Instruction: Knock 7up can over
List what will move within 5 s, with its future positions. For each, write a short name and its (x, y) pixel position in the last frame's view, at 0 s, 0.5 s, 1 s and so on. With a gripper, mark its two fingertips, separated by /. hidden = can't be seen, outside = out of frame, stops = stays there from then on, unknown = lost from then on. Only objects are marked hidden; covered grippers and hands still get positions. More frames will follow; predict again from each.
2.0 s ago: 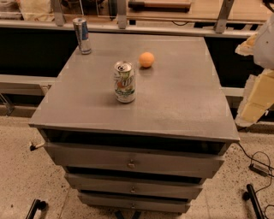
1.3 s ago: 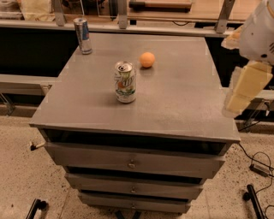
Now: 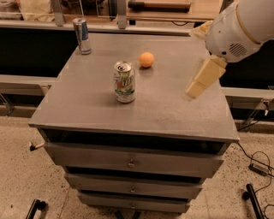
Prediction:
robot gripper with yellow fingers: (186, 97)/(190, 33) (161, 80)/(168, 23) (149, 75)/(155, 21) (141, 75)/(145, 24) (134, 87)/(137, 42) (127, 98)/(129, 54) (120, 105)/(122, 61) (119, 110)/(122, 66) (119, 112)/(122, 70) (119, 115)/(122, 73) (115, 109)/(118, 78)

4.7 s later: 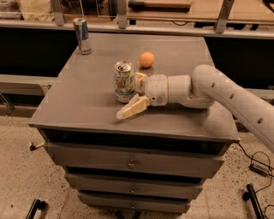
white and green 7up can: (125, 82) (121, 84) (120, 79) (120, 69) (120, 56) (125, 55) (137, 59) (153, 68) (159, 75) (161, 79) (159, 82)
robot gripper with yellow fingers: (119, 116)/(122, 74) (113, 106)/(116, 81) (113, 98)/(115, 78) (115, 90)/(116, 71) (119, 80)/(119, 59) (128, 79)/(127, 59) (143, 81)/(142, 63) (160, 86)/(158, 69) (166, 91)/(165, 74) (168, 95)/(167, 78) (166, 97)/(165, 80)

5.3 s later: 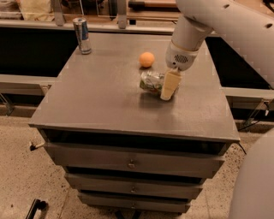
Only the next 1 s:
robot gripper with yellow fingers: (165, 98)/(164, 81) (166, 103)/(165, 75) (167, 103)/(167, 74)

